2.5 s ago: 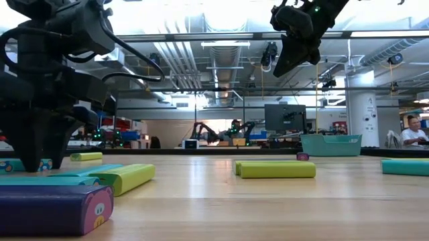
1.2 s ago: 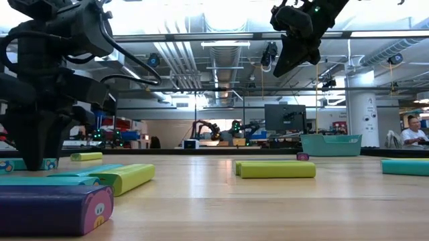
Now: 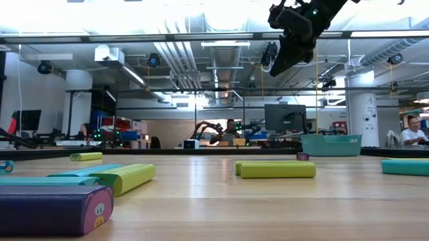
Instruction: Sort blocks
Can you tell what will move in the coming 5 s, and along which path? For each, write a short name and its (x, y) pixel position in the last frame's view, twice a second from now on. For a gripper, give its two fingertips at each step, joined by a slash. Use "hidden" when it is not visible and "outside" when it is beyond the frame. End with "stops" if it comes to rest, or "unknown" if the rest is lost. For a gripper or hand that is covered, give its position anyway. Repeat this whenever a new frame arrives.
left gripper: outside outside outside outside outside outside outside (101, 106)/(119, 102) (95, 119)/(113, 117) (85, 140)/(104, 142) (80, 156)/(98, 159)
right gripper: (269, 74)/(273, 76) (269, 74)/(273, 76) (268, 72)/(272, 74) (265, 69)/(269, 72) (261, 57)/(265, 60) (254, 38)/(257, 41) (255, 34)/(258, 37) (256, 30)/(259, 33) (258, 30)/(261, 33) (260, 32)/(263, 35) (261, 33)/(265, 36)

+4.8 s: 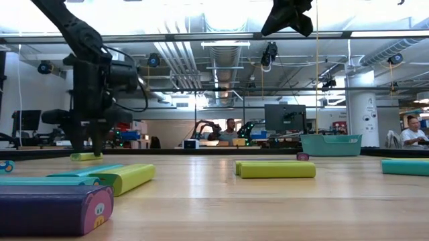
lime green block: (86, 157) (87, 157) (90, 157) (149, 104) (178, 65) (189, 47) (204, 50) (211, 53) (214, 45) (251, 41) (296, 37)
left gripper: (79, 153)/(98, 157) (81, 157)/(99, 160) (86, 158)/(99, 160) (146, 106)/(154, 106) (179, 65)/(184, 63) (192, 47)/(197, 45) (207, 50)/(211, 49) (214, 53)/(219, 51) (218, 45)/(223, 43) (215, 49)/(220, 46) (210, 56)/(216, 52)
right gripper: (261, 33)/(265, 36) (261, 33)/(264, 36) (260, 33)/(263, 36) (255, 41)/(258, 45) (235, 39)/(241, 51) (212, 28)/(225, 48) (206, 26)/(221, 49) (212, 31)/(227, 53) (216, 32)/(224, 49) (251, 30)/(257, 40) (295, 28)/(302, 32)

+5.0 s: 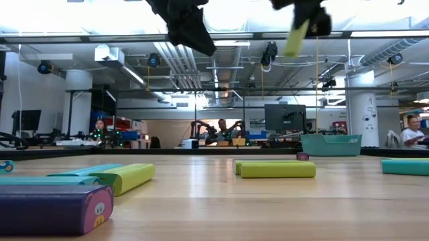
left gripper: (210, 56)/(216, 52) (204, 64)/(209, 60) (203, 65)/(208, 62) (203, 65)/(208, 62) (203, 65)/(208, 62) (203, 65)/(208, 62) (203, 65)/(208, 62) (203, 65)/(208, 62) (202, 66)/(207, 63) (182, 74)/(187, 71) (160, 77)/(164, 74)
right gripper: (295, 28)/(302, 32) outside outside outside outside outside outside outside outside outside (351, 88)/(357, 90)

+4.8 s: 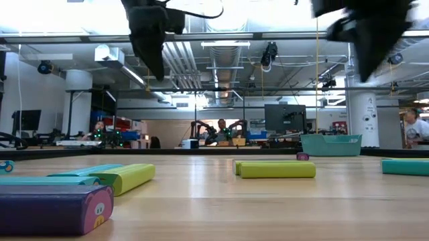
purple block: (302, 157) (302, 157) (302, 157) (304, 157) (308, 153) (304, 137) (306, 123) (319, 118) hidden hidden hidden
left gripper: (160, 82)/(164, 79) (160, 69)/(165, 66) (161, 57)/(166, 54) (160, 46)/(166, 43) (150, 42)/(156, 39) (143, 34)/(150, 31) (139, 29)/(147, 27) (139, 29)/(147, 27) (140, 29)/(147, 27) (141, 29)/(149, 24) (128, 27)/(133, 23)
right gripper: (361, 80)/(365, 82) (335, 99)/(345, 101) (310, 118)/(326, 119) (292, 138)/(311, 139) (297, 157)/(316, 155) (294, 142)/(308, 139) (298, 126)/(309, 124) (314, 121)/(324, 119) (320, 124)/(328, 123) (310, 103)/(314, 103) (292, 70)/(295, 72)

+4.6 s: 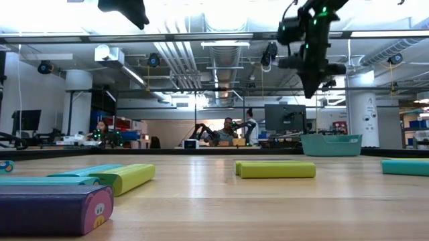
teal block: (4, 167) (4, 167) (4, 167) (4, 167) (4, 167) (5, 167) (7, 157) (10, 142) (12, 129) hidden hidden
left gripper: (141, 29)/(149, 23) (124, 26)/(129, 23) (73, 48)/(81, 52) (30, 98)/(39, 104) (11, 147)/(17, 151) (3, 165)/(11, 164) (0, 163)/(9, 160) (0, 148)/(12, 145) (0, 136)/(13, 133) outside outside
right gripper: (307, 98)/(310, 98) (288, 64)/(292, 65) (280, 53)/(284, 56) (280, 56)/(284, 58) (280, 56)/(284, 58) (280, 56)/(284, 58) (280, 55)/(283, 58) (278, 55)/(282, 57) (277, 54)/(280, 57) (274, 53)/(277, 55) (272, 52)/(276, 55)

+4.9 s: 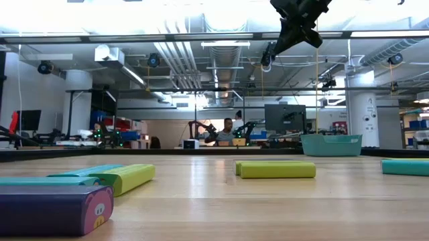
left gripper: outside outside outside (21, 25)/(27, 22) (97, 53)/(107, 45) (163, 65)/(174, 55) (175, 52)/(185, 44) (168, 38)/(177, 31) (161, 24)/(169, 19) (154, 29)/(162, 23) (147, 35)/(155, 28)
right gripper: (272, 52)/(276, 55) (272, 52)/(276, 55) (272, 52)/(276, 55) (271, 51)/(275, 54) (269, 43)/(272, 46) (263, 46)/(267, 49) (261, 69)/(266, 72) (266, 107)/(270, 110) (271, 145)/(275, 149) (275, 142)/(279, 145) (279, 138)/(283, 142)

